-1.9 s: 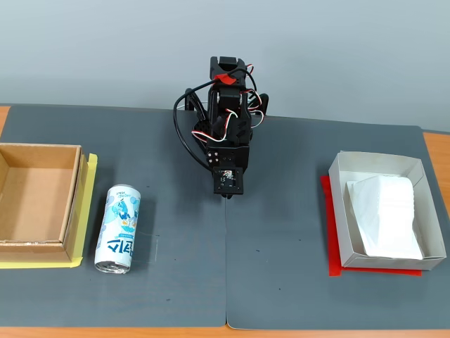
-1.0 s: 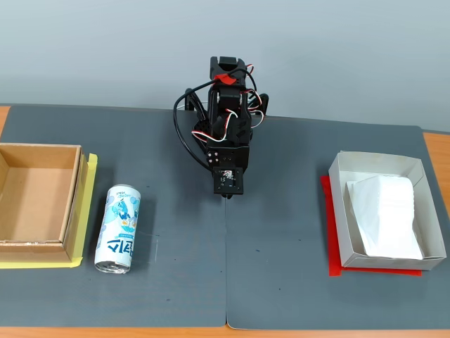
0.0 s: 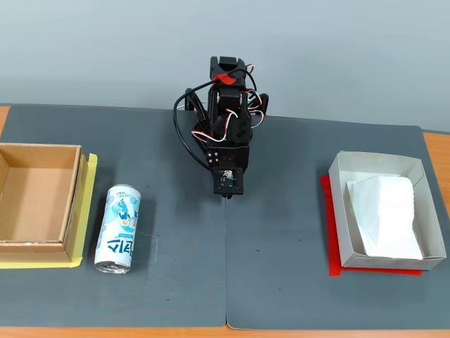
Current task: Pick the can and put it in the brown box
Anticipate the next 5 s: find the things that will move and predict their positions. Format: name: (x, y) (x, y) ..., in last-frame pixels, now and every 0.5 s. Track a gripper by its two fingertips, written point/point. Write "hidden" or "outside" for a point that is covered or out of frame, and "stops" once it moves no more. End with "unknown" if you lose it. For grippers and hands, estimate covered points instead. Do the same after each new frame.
white and blue drink can: (118, 229) (118, 229) (118, 229) (118, 229) (118, 229) (118, 229) (118, 229) (118, 229) (113, 229) (108, 229) (113, 229)
gripper: (227, 199)/(226, 199) (227, 199)/(226, 199) (227, 199)/(226, 199) (229, 198)/(229, 198) (229, 201)/(229, 201) (184, 202)/(183, 202) (130, 203)/(130, 203) (123, 209)/(101, 203) (128, 214)/(88, 206) (137, 220)/(99, 212) (143, 224)/(104, 218)

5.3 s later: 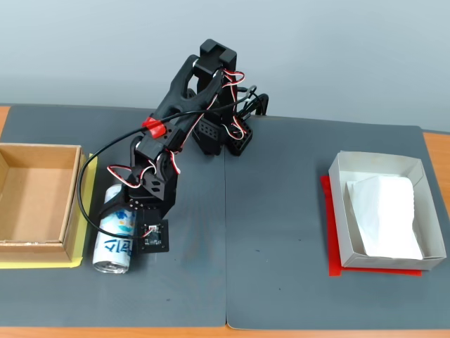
white and blue drink can: (116, 229) (116, 229) (118, 229) (120, 230) (124, 230) (128, 228) (117, 212) (86, 182) (44, 173) (30, 184) (24, 194)
gripper: (153, 224)/(114, 220) (148, 225)/(109, 220) (142, 229)/(104, 223) (143, 230)/(115, 225) (140, 230)/(121, 226) (139, 230)/(120, 225) (136, 215)/(119, 210) (97, 185)/(81, 175) (56, 169)/(40, 160) (40, 185)/(23, 176) (32, 187)/(4, 171)

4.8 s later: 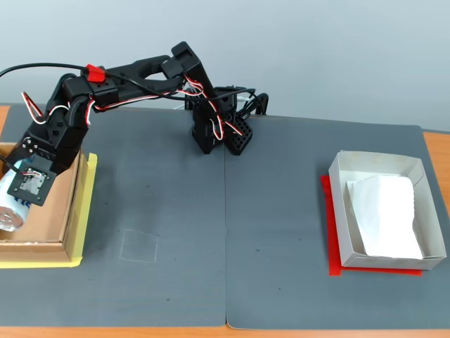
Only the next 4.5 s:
white and blue drink can: (22, 192) (27, 198) (26, 199) (24, 199) (27, 199) (26, 199) (28, 199) (27, 199) (25, 199) (30, 200)
gripper: (33, 188)/(14, 178) (32, 187)/(3, 170) (39, 189)/(31, 185) (85, 195)/(85, 195) (172, 197)/(171, 197) (225, 186)/(225, 186) (233, 208)/(233, 208) (230, 205)/(230, 205) (228, 199)/(228, 199) (228, 199)/(227, 199)

